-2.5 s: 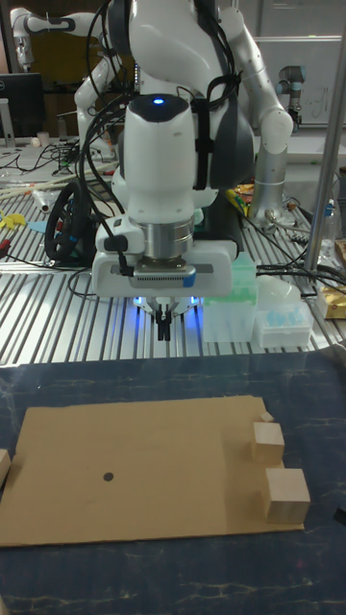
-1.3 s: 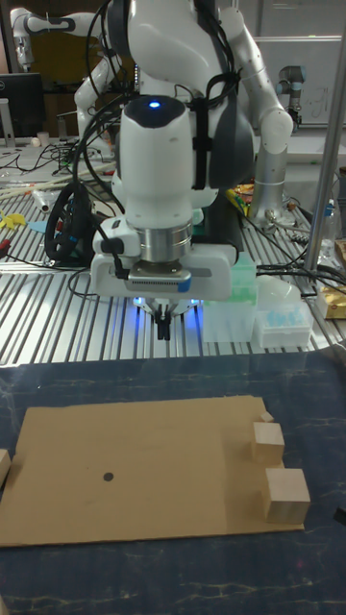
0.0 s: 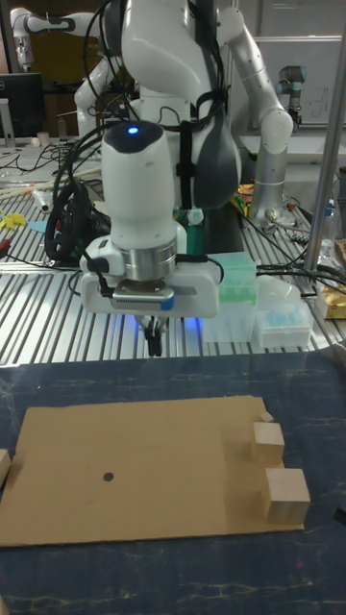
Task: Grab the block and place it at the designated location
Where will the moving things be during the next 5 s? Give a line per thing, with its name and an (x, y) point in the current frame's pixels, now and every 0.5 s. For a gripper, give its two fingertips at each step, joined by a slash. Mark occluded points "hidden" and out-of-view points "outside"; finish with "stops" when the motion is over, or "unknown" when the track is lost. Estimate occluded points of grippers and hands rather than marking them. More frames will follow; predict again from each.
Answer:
robot gripper: (152, 355)/(158, 356) (147, 369)/(154, 370) (145, 372)/(152, 373) (144, 375)/(150, 376) (143, 375)/(149, 376) (143, 375)/(149, 377) (133, 380)/(139, 382) (121, 386)/(127, 389) (103, 393)/(110, 395) (81, 399)/(88, 401) (60, 405)/(66, 407)

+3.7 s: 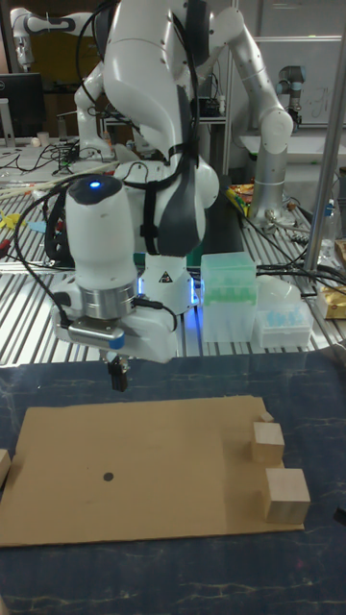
robot gripper: (116, 389)/(123, 391) (94, 395)/(101, 397) (73, 401)/(79, 404) (55, 406)/(61, 409) (55, 406)/(61, 409) (51, 407)/(57, 409) (37, 412)/(43, 414) (19, 419)/(22, 422) (0, 427)/(2, 429) outside outside

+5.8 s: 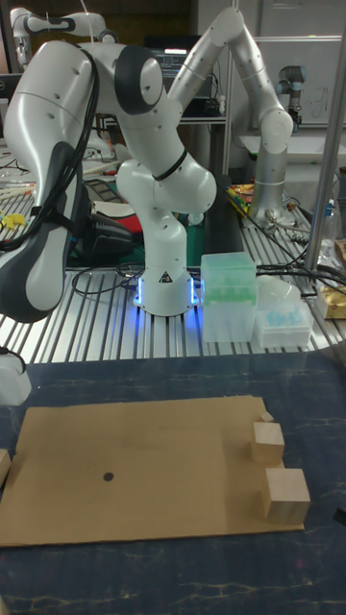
robot gripper: outside outside (0, 424)/(6, 440) (0, 427)/(7, 444) (0, 433)/(7, 450) (0, 439)/(8, 456) (0, 443)/(8, 460) (0, 446)/(9, 463) (0, 449)/(9, 465) (0, 450)/(5, 465) (0, 452)/(2, 464)

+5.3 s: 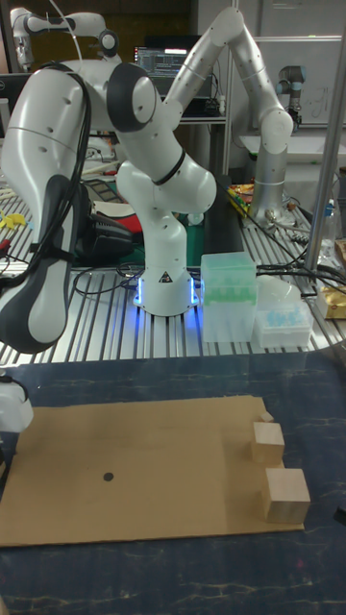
wooden block: (0, 468) (0, 462) (1, 456) (20, 447) (39, 438) (52, 434) (61, 432) (70, 430) (76, 430) (84, 431) (91, 431)
robot gripper: (0, 453)/(1, 464) (0, 447)/(2, 459) (0, 440)/(5, 452) (15, 433)/(29, 444) (29, 425)/(54, 436) (41, 421)/(69, 433) (51, 419)/(78, 432) (60, 418)/(87, 431) (66, 418)/(93, 431) (73, 418)/(101, 430) (79, 419)/(109, 430)

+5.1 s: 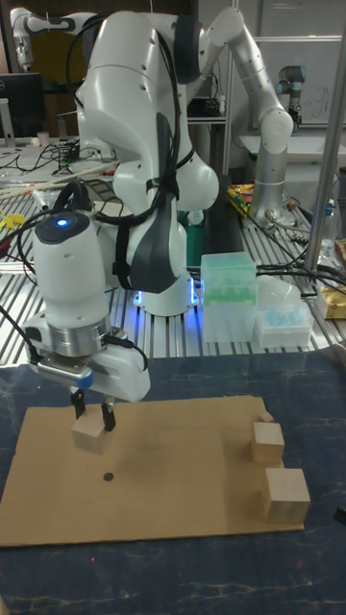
wooden block: (92, 431) (95, 443) (97, 455) (97, 455) (98, 455) (98, 455) (100, 459) (101, 463) (103, 466) stops
robot gripper: (81, 419)/(110, 430) (83, 431)/(113, 442) (86, 443)/(115, 454) (86, 442)/(115, 454) (87, 442)/(115, 454) (87, 443)/(115, 455) (89, 446)/(117, 459) (90, 449)/(118, 462) (92, 453)/(119, 466) (92, 455)/(119, 469) (90, 454)/(122, 471)

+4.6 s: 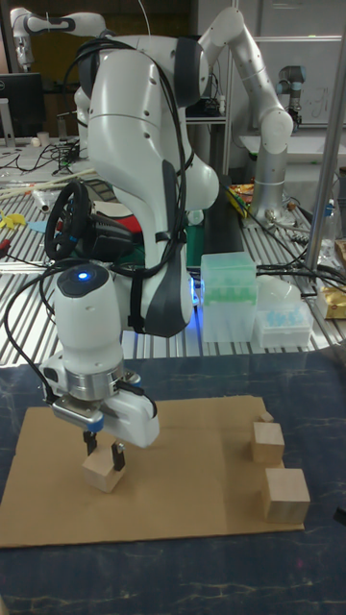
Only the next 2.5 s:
robot gripper: (92, 456)/(119, 470) (89, 454)/(123, 471) (86, 452)/(127, 473) (83, 443)/(128, 464) (80, 422)/(127, 440) (77, 410)/(126, 426)

